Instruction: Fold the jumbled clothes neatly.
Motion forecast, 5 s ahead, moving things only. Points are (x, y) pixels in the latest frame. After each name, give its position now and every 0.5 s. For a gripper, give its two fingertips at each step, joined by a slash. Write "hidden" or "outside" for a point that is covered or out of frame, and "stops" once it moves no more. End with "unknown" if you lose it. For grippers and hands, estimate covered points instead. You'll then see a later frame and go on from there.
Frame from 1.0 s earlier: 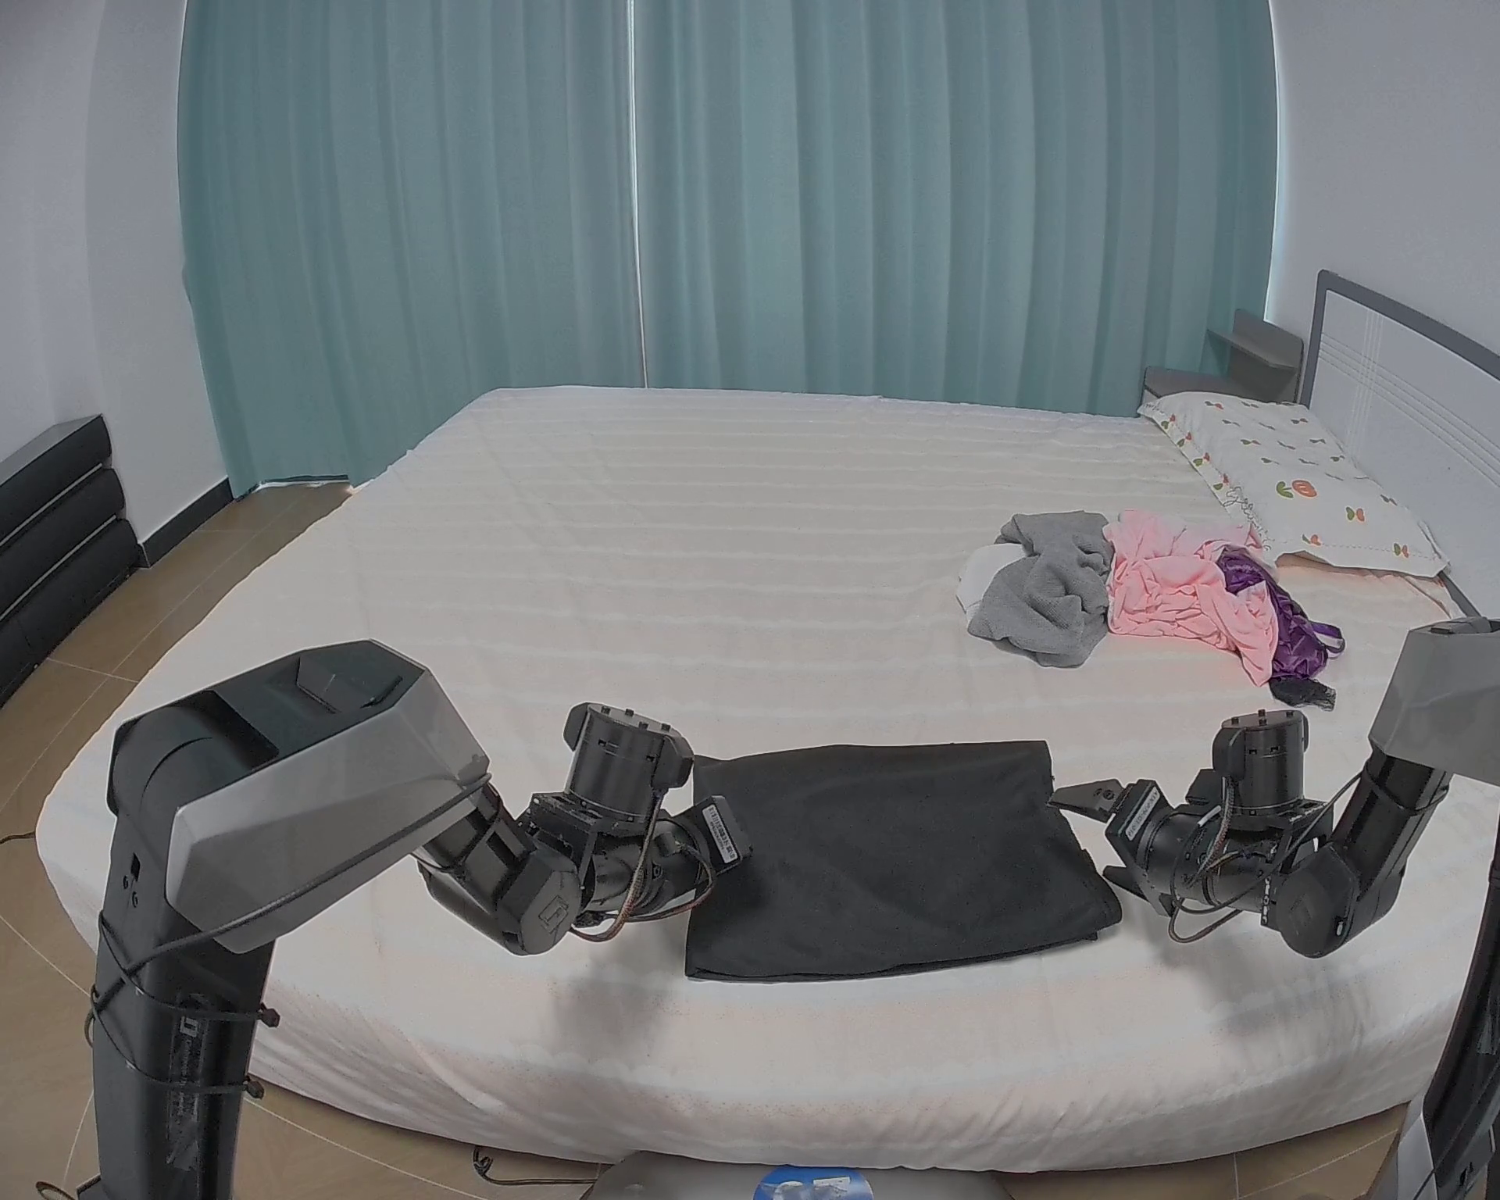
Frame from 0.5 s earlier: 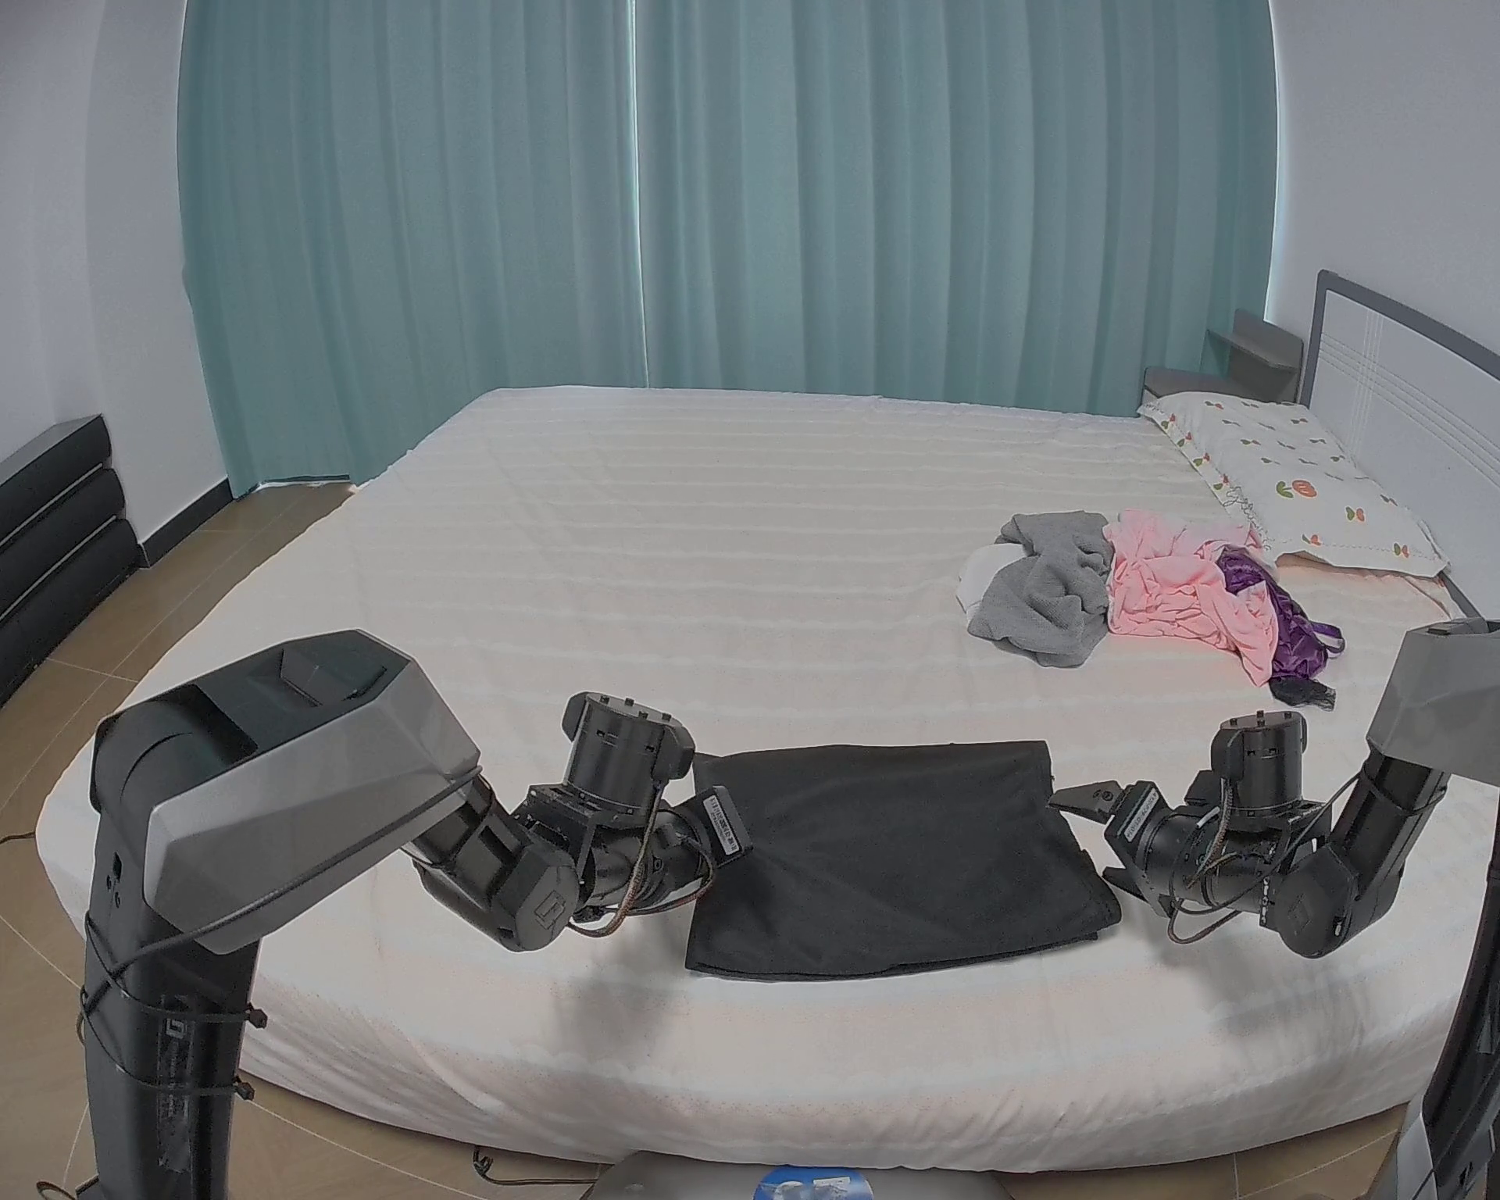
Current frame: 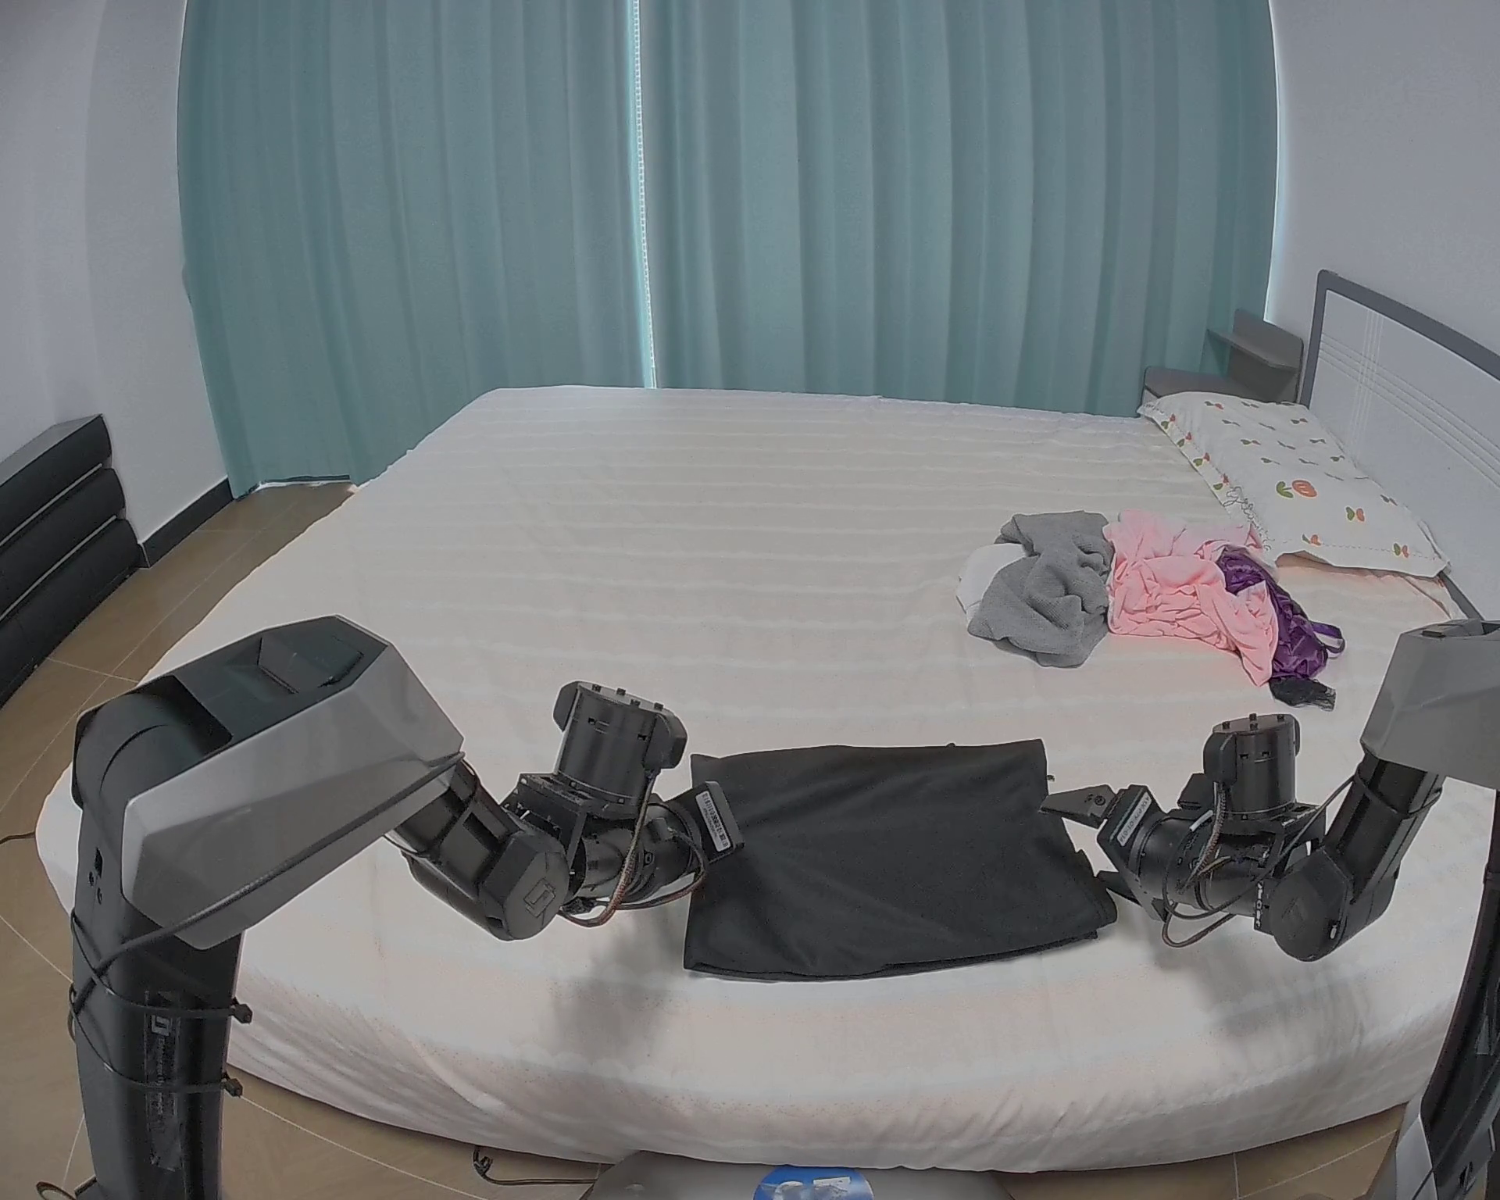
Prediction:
black folded garment: (884, 858) (863, 853) (843, 849) stops
robot's left gripper: (713, 833)/(720, 830) (703, 805)/(710, 802) (670, 795)/(677, 791) (655, 792)/(662, 788) (662, 795)/(668, 791) (662, 803)/(668, 800) (611, 836)/(703, 784) (560, 814)/(649, 747) (449, 719)/(533, 625) (208, 655)/(275, 561) outside/(21, 749)
robot's right gripper: (1049, 807)/(1102, 876) (1050, 806)/(1102, 875) (1049, 800)/(1101, 869) (1025, 805)/(1080, 872) (994, 807)/(1053, 870) (984, 812)/(1044, 875) (990, 815)/(1050, 878) (1042, 784)/(1099, 853) (1175, 723)/(1225, 794) (1350, 722)/(1398, 750) (1379, 962)/(1454, 906)

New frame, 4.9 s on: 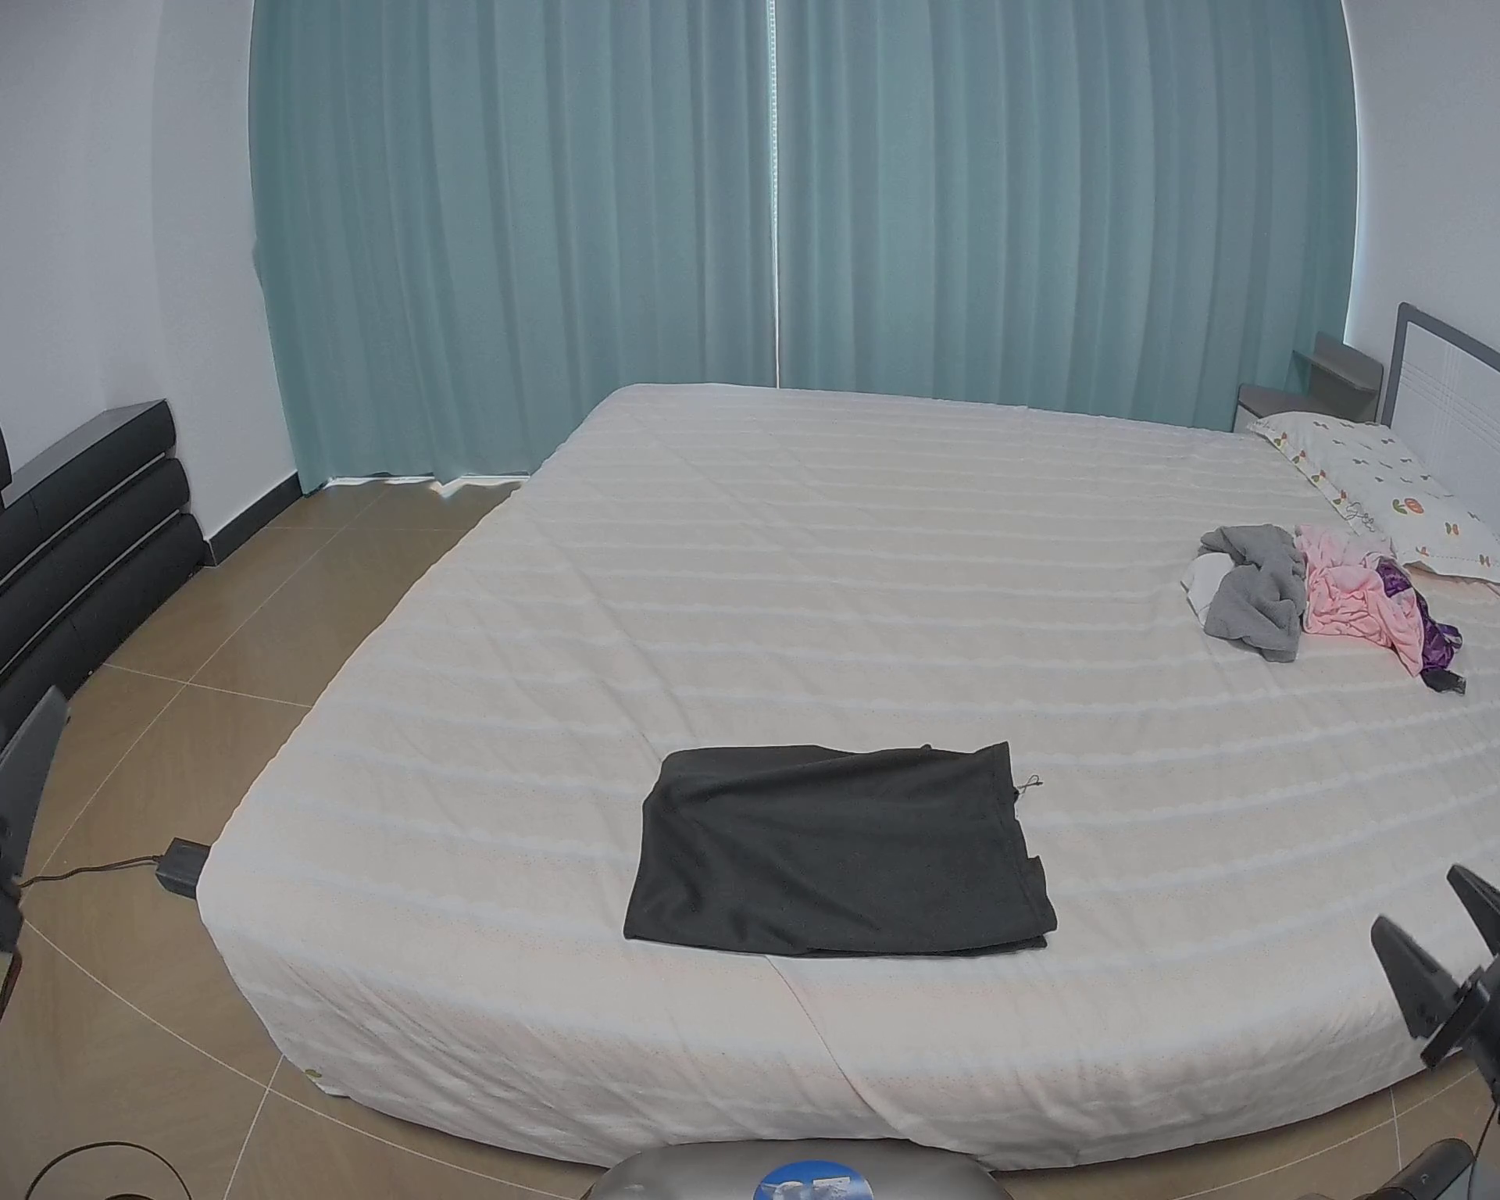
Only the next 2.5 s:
robot's left gripper: outside/(54, 701) outside outside (26, 974)/(125, 1013) (31, 977)/(133, 1020) (41, 982)/(145, 1030)
robot's right gripper: (1380, 916)/(1451, 872) (1465, 968)/outside (1485, 954)/outside (1439, 979)/outside (1425, 992)/outside (1407, 1010)/(1487, 955)

